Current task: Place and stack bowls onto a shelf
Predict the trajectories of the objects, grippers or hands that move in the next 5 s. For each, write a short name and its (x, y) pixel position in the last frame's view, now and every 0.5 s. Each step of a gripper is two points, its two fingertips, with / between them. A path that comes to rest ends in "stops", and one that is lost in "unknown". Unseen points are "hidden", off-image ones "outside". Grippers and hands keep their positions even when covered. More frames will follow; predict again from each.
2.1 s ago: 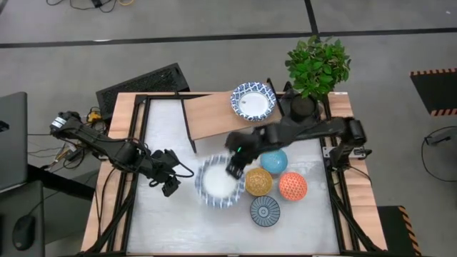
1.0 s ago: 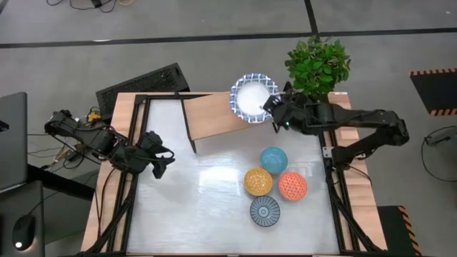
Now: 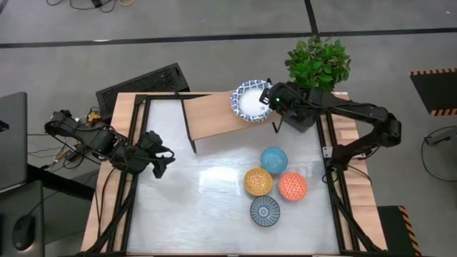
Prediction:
light blue bowl: (273, 161) (273, 161) (273, 161) (273, 161) (273, 161) (274, 161) (274, 159) (262, 153) (235, 143) (213, 133) (211, 126)
robot's right gripper: (270, 103)/(272, 105) (267, 100)/(274, 104) (263, 106)/(270, 106) (289, 143)/(298, 140) (284, 159)/(295, 155) (281, 160)/(291, 157) (284, 158)/(285, 158) (279, 152)/(280, 152) (246, 148)/(246, 148) (218, 126)/(219, 126) (215, 116)/(216, 115)

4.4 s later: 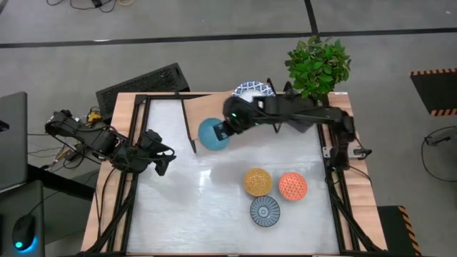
light blue bowl: (214, 134) (211, 127) (209, 120) (207, 116) stops
robot's right gripper: (221, 130)/(222, 130) (214, 115)/(214, 115) (217, 116)/(218, 116) (215, 114)/(221, 113) (212, 115)/(222, 112) (221, 113)/(230, 109) (253, 174)/(261, 165) (277, 223)/(278, 210) (275, 229)/(274, 217) (271, 229)/(269, 218) (269, 224)/(268, 219)

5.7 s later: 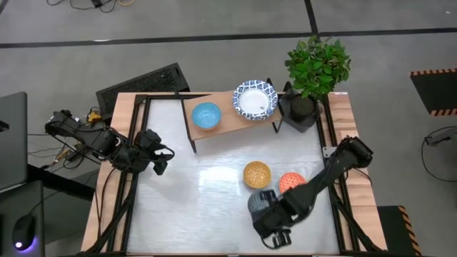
gray striped bowl: (262, 205) (231, 152) (213, 108) (206, 107) (207, 110) (208, 111) (209, 110) (207, 108) stops
robot's left gripper: (167, 147)/(173, 155) (167, 147)/(173, 156) (167, 143)/(173, 151) (163, 138)/(171, 144) (161, 135)/(170, 141) (161, 135)/(169, 140) (161, 135)/(169, 140) (161, 134)/(169, 139) (160, 133)/(169, 139) (159, 133)/(168, 139) (158, 130)/(167, 136)
robot's right gripper: (266, 223)/(266, 222) (233, 169)/(233, 167) (214, 126)/(214, 125) (210, 123)/(209, 122) (210, 124)/(209, 123) (214, 126)/(213, 125) (214, 126)/(214, 125) (214, 121)/(212, 116) (209, 115)/(206, 108) (207, 106)/(207, 106) (216, 109)/(216, 109)

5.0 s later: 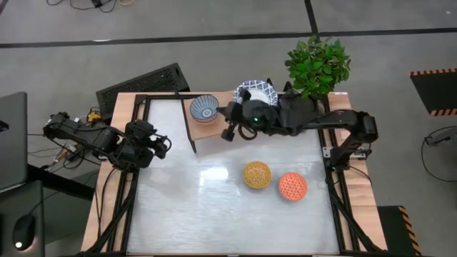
yellow bowl: (257, 175) (257, 175) (257, 175) (257, 175) (257, 175) (257, 175) (258, 181) (245, 173) (228, 147) (211, 109) (205, 99)
robot's right gripper: (216, 109)/(216, 109) (212, 112)/(212, 112) (213, 114)/(213, 114) (219, 104)/(219, 103) (258, 147)/(262, 141) (263, 171)/(269, 162) (263, 172)/(265, 169) (252, 171)/(252, 170) (229, 129)/(230, 128) (216, 98)/(217, 98) (210, 92)/(211, 92)

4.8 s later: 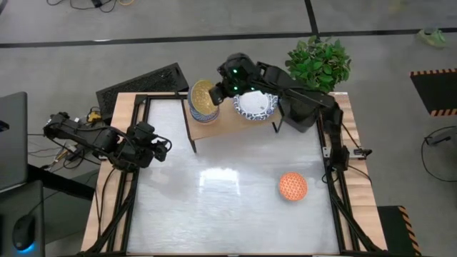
yellow bowl: (204, 98) (206, 100) (208, 101) (206, 104) stops

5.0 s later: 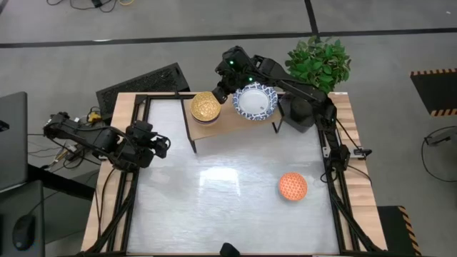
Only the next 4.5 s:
robot's right gripper: (212, 93)/(213, 92) (213, 94)/(214, 93) (213, 94)/(214, 93) (212, 98)/(213, 97) (208, 102)/(208, 101) (193, 113)/(193, 113) (190, 106)/(190, 105) (187, 110)/(187, 109) (198, 104)/(198, 104) (190, 109)/(190, 109)

